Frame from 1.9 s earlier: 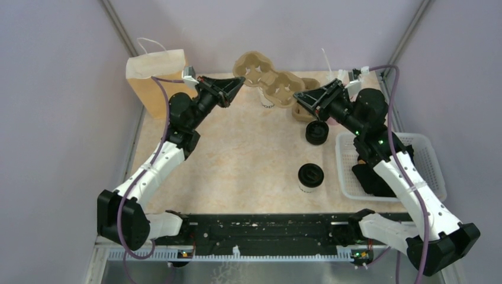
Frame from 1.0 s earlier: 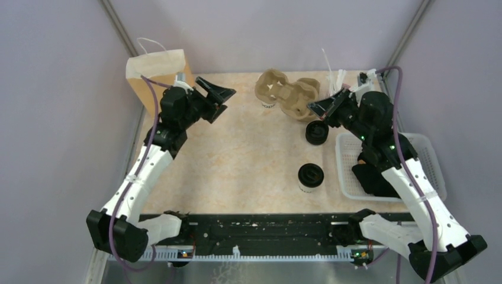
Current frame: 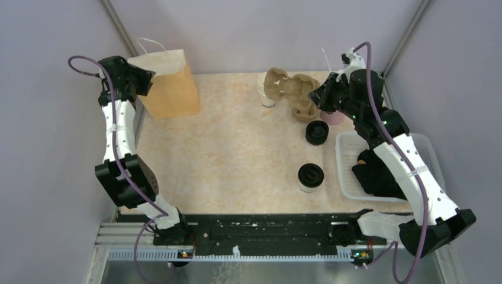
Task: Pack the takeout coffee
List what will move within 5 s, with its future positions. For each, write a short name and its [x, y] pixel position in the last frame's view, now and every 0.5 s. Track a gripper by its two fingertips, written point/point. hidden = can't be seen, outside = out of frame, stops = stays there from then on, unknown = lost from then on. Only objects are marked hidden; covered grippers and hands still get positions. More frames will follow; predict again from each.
brown pulp cup carrier: [292, 89] [283, 96] [272, 105] [256, 118] [271, 114] [274, 122] [272, 121] [268, 122] [262, 125] [252, 129] [249, 131]
brown paper bag: [163, 84] [174, 104] [188, 122] [208, 137] [235, 144] [235, 144] [235, 144] [235, 143] [236, 142] [238, 141] [241, 140]
robot's left gripper: [151, 82]/[153, 73] [159, 79]/[159, 79] [179, 103]/[179, 103] [219, 120]/[219, 120] [245, 132]/[246, 130] [209, 138]/[221, 131] [191, 130]/[205, 124] [195, 129]/[201, 126] [207, 121]/[207, 121] [207, 122]/[207, 122] [208, 125]/[208, 125]
robot's right gripper: [311, 93]/[311, 93] [311, 91]/[311, 91] [295, 109]/[295, 109] [290, 118]/[290, 118] [302, 116]/[302, 116] [305, 122]/[305, 122] [302, 118]/[302, 118] [297, 119]/[297, 119] [293, 120]/[293, 120] [273, 122]/[273, 122] [270, 129]/[270, 129]

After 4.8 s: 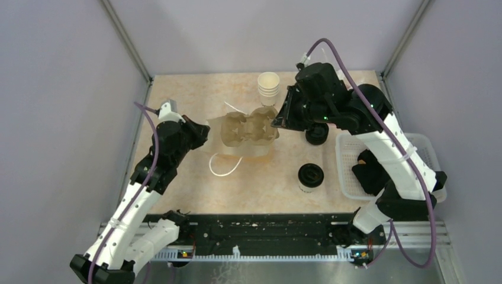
brown pulp cup carrier: [249, 128] [247, 135] [242, 139] [240, 140] [241, 137] [241, 138] stops
robot's left gripper: [208, 126]/[208, 126] [210, 126]/[210, 126] [212, 133]/[212, 133] [213, 137]/[213, 137] [212, 137]/[212, 137] [212, 136]/[212, 136] [212, 136]/[212, 136] [210, 133]/[210, 133] [215, 142]/[215, 142] [219, 153]/[219, 153] [222, 154]/[222, 154]
robot's right gripper: [273, 124]/[273, 124] [270, 133]/[270, 134] [258, 134]/[258, 134] [252, 136]/[252, 136] [256, 128]/[256, 128] [255, 131]/[255, 130] [253, 130]/[254, 129] [261, 119]/[278, 115] [271, 138]/[289, 133] [275, 148]/[293, 143] [271, 152]/[279, 153]

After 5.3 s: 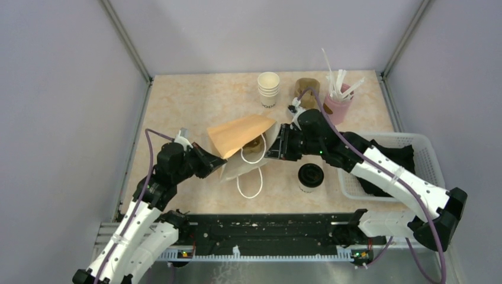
brown paper bag: [243, 145] [246, 146] [250, 146] [253, 145] [254, 145] [252, 143] stops
robot's left gripper: [226, 160]/[226, 160] [229, 160]/[229, 160] [232, 158]/[232, 158] [234, 156]/[234, 156] [235, 156]/[235, 156] [235, 156]/[235, 156] [235, 158]/[235, 158] stops
robot's right gripper: [266, 154]/[269, 155] [270, 153]/[272, 154] [270, 147]/[273, 148] [271, 148]/[274, 151] [271, 146]/[276, 151] [268, 144]/[272, 148] [268, 144]/[268, 144] [267, 143]/[267, 143] [265, 142]/[268, 142] [270, 146]/[282, 146] [271, 145]/[275, 145]

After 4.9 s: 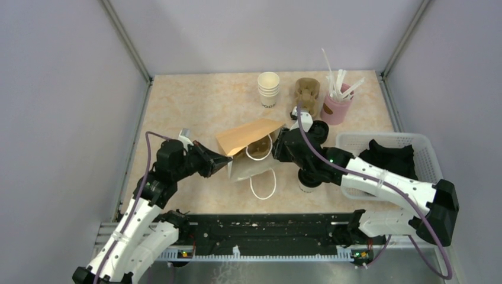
brown pulp cup carrier: [250, 146] [249, 144] [249, 143] [248, 141] [245, 139] [245, 140] [246, 141] [248, 140] [251, 146] [251, 163] [252, 163]
brown paper bag: [250, 147] [249, 145] [249, 144] [248, 143] [246, 142] [246, 143] [247, 143] [249, 136] [251, 136] [254, 159] [255, 160]
robot's left gripper: [231, 158]/[231, 158] [233, 157]/[233, 157] [234, 157]/[234, 157] [234, 158]/[234, 158] [234, 159]/[234, 159] [232, 159]/[232, 159] [229, 157]/[229, 157] [230, 155]/[230, 155] [201, 135]/[215, 128] [200, 133]/[221, 124] [205, 143]/[223, 132]
robot's right gripper: [271, 146]/[276, 146] [269, 143]/[275, 144] [269, 141]/[275, 143] [271, 144]/[275, 146] [268, 137]/[270, 138] [261, 139]/[272, 141] [282, 149]/[301, 157] [272, 146]/[276, 149] [269, 123]/[269, 123] [267, 130]/[267, 130] [252, 140]/[269, 134]

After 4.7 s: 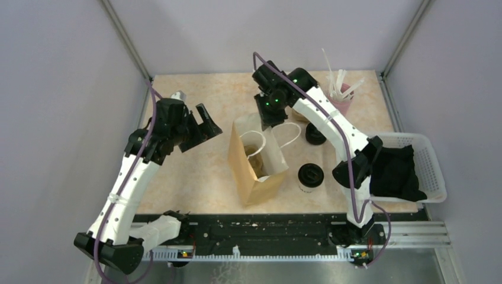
brown pulp cup carrier: [253, 162] [250, 163] [247, 164] [247, 159] [251, 159] [252, 144] [250, 142] [248, 144] [250, 151] [250, 148] [250, 145]
brown paper bag: [256, 160] [254, 160] [251, 161] [250, 156] [252, 154] [249, 139] [250, 139] [247, 138] [247, 144] [247, 142] [248, 139]
robot's left gripper: [200, 141]/[220, 130] [213, 139]/[230, 128] [224, 140]/[227, 139] [225, 113]/[225, 113] [225, 122]/[242, 116] [215, 118]/[235, 112] [213, 120]/[232, 115] [212, 111]/[232, 103] [207, 116]/[227, 108] [208, 149]/[223, 136] [224, 155]/[232, 143]
robot's right gripper: [263, 130]/[267, 129] [260, 142]/[274, 136] [260, 135]/[260, 135] [258, 116]/[258, 116] [261, 126]/[261, 126] [261, 132]/[261, 132] [259, 112]/[259, 112] [260, 110]/[260, 110] [270, 128]/[271, 129] [261, 117]/[278, 131] [309, 144]/[336, 138]

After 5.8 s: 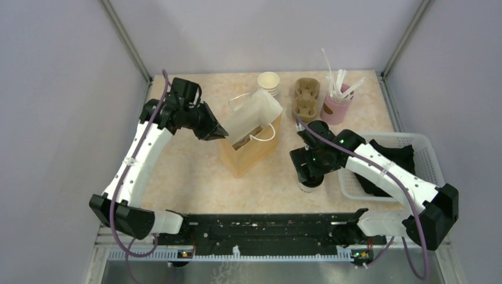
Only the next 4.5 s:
white coffee cup with black lid: [311, 177] [311, 177] [309, 176] [309, 175] [312, 174] [312, 174] [312, 174] [312, 173] [305, 152] [295, 125]
robot's left gripper: [225, 136]/[227, 134] [216, 136]/[224, 132] [213, 140]/[225, 134] [214, 141]/[227, 134] [214, 141]/[227, 134] [214, 141]/[227, 133] [215, 142]/[228, 134] [219, 144]/[229, 137] [218, 140]/[226, 135] [219, 131]/[219, 131]
robot's right gripper: [301, 179]/[323, 171] [304, 177]/[322, 170] [303, 176]/[321, 169] [302, 174]/[321, 167] [304, 174]/[324, 165] [304, 173]/[323, 164] [304, 173]/[322, 165] [305, 172]/[321, 165] [306, 159]/[322, 153] [309, 122]/[327, 112]

